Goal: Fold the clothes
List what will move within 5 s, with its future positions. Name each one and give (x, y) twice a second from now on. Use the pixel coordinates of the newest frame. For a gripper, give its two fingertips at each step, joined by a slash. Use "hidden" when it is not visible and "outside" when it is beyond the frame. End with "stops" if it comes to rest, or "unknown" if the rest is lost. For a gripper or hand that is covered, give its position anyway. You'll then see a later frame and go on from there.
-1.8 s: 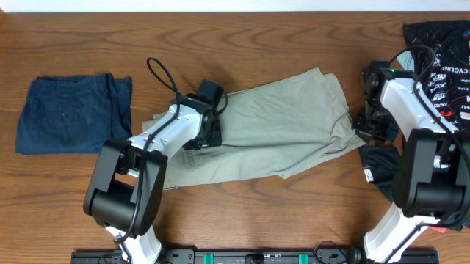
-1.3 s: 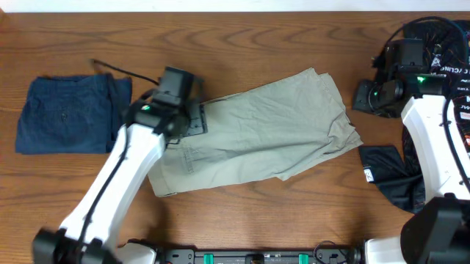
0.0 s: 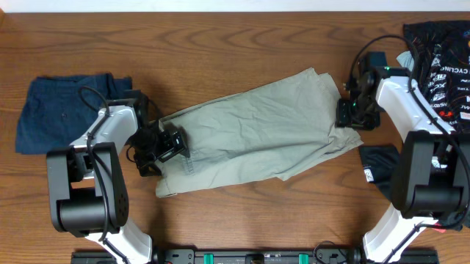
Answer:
khaki shorts: (257, 134) (257, 134) (259, 134) (263, 132) (254, 133) (241, 135) (234, 136) (239, 135) (240, 132) (246, 129) (252, 134)
robot's left gripper: (163, 171)/(189, 156) (145, 168)/(175, 155) (154, 170)/(181, 155) (178, 158)/(179, 158) (173, 146)/(174, 145) (170, 125)/(171, 125) (179, 113)/(179, 113) (178, 110)/(179, 110) (179, 108)/(179, 108) (226, 104)/(226, 104) (261, 126)/(262, 126)
robot's right gripper: (337, 123)/(352, 125) (340, 114)/(355, 116) (339, 114)/(355, 116) (325, 112)/(342, 113) (295, 120)/(309, 118) (241, 155)/(249, 152) (221, 163)/(231, 158) (297, 130)/(311, 129) (317, 151)/(319, 151) (298, 157)/(298, 156) (296, 157)/(297, 157)

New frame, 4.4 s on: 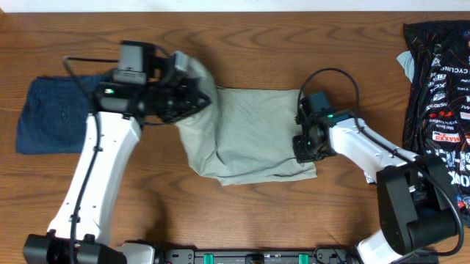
khaki shorts: (245, 128) (251, 133) (254, 136) (253, 135) (253, 135) (252, 134) (254, 135) (255, 135) (253, 135) (250, 134) (130, 112)
robot's left gripper: (214, 102)/(214, 101) (256, 123)/(257, 123) (271, 127)/(273, 126) (256, 121)/(273, 118) (197, 108)/(218, 100) (199, 131)/(219, 124) (205, 131)/(229, 124) (200, 112)/(230, 104) (222, 113)/(235, 110) (206, 111)/(206, 110) (45, 56)/(51, 52)
robot's right gripper: (301, 156)/(301, 156) (296, 157)/(297, 157) (295, 158)/(295, 157) (300, 167)/(317, 166) (304, 118)/(319, 117) (274, 173)/(283, 170) (304, 172)/(315, 171) (304, 171)/(315, 171) (304, 171)/(316, 171) (305, 170)/(320, 170) (309, 170)/(325, 170)

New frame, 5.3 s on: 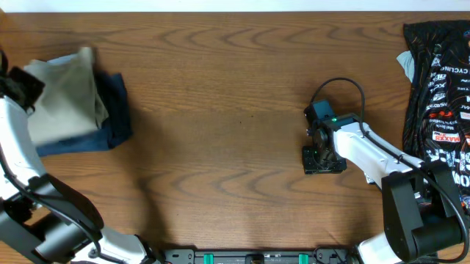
robot's left gripper: (27, 100)/(32, 93) (47, 109)/(53, 98) (150, 90)/(169, 82) (181, 141)/(202, 141) (167, 147)/(188, 147) (125, 158)/(168, 156) stops
robot's right gripper: (308, 170)/(324, 170) (306, 169)/(324, 168) (283, 156)/(314, 158) (307, 140)/(340, 147) (329, 134)/(367, 137) (346, 165)/(388, 167) (344, 183)/(384, 186) (344, 183)/(385, 186) (343, 170)/(384, 169) (341, 143)/(382, 137) (340, 148)/(381, 146)

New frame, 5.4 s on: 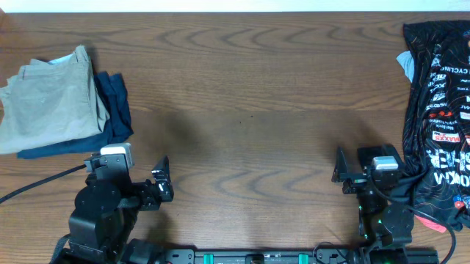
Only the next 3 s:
robot's left gripper: (123, 160)/(166, 158) (123, 160)/(166, 158) (122, 160)/(165, 157) (108, 176)/(146, 164) (121, 148)/(157, 143) (134, 148)/(172, 150) (134, 148)/(172, 150)

